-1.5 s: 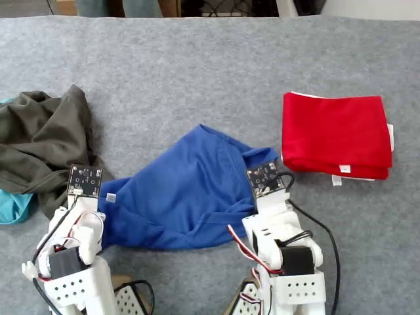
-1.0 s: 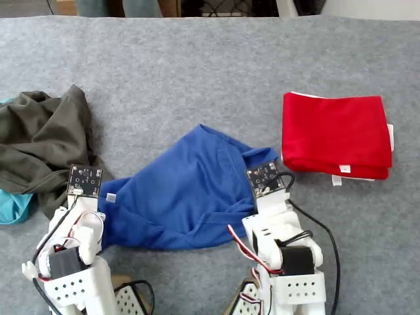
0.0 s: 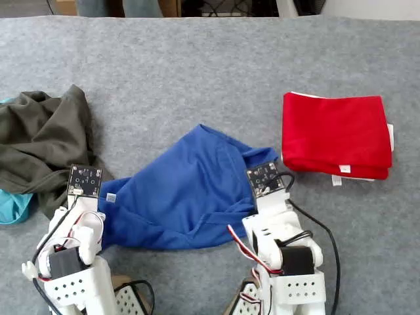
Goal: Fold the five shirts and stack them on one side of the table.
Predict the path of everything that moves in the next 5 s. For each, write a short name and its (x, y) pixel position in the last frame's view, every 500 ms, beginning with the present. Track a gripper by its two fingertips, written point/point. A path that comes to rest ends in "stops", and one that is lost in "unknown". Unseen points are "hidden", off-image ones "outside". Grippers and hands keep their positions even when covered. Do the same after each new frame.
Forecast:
blue shirt: (185, 198) (185, 198) (184, 195) (184, 192) (184, 191) (182, 189) (178, 180) stops
right gripper: (253, 212)/(259, 211) (253, 212)/(259, 211) (251, 200)/(257, 198) (249, 189)/(256, 186) (248, 187)/(255, 184) (243, 179)/(250, 176) (232, 147)/(239, 144) (228, 144)/(234, 140) (228, 151)/(235, 148) stops

